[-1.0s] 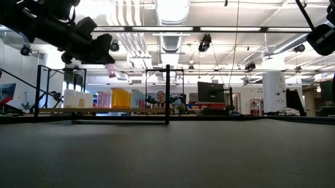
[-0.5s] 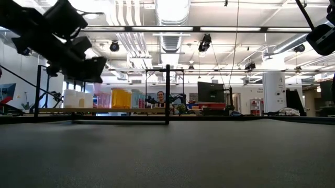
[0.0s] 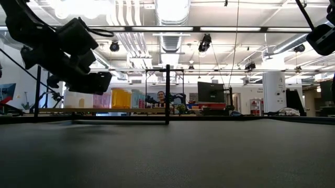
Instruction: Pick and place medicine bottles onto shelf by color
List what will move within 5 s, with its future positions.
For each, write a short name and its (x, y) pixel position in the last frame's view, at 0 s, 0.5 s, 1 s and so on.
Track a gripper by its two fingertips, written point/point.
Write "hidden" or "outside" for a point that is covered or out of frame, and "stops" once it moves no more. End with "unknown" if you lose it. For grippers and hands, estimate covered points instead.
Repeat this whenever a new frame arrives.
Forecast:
left gripper: (102, 93)/(93, 93) (101, 95)/(92, 94) (101, 96)/(91, 95) (103, 95)/(89, 94) (105, 88)/(91, 87) (103, 67)/(93, 69) (102, 46)/(95, 51) (99, 36)/(95, 42) (96, 40)/(94, 48) (93, 45)/(92, 55) (94, 51)/(93, 60)

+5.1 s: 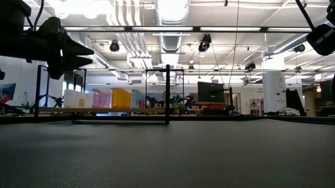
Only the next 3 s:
left gripper: (95, 52)/(93, 62) (96, 58)/(94, 66) (96, 62)/(94, 69) (97, 65)/(95, 72) stops

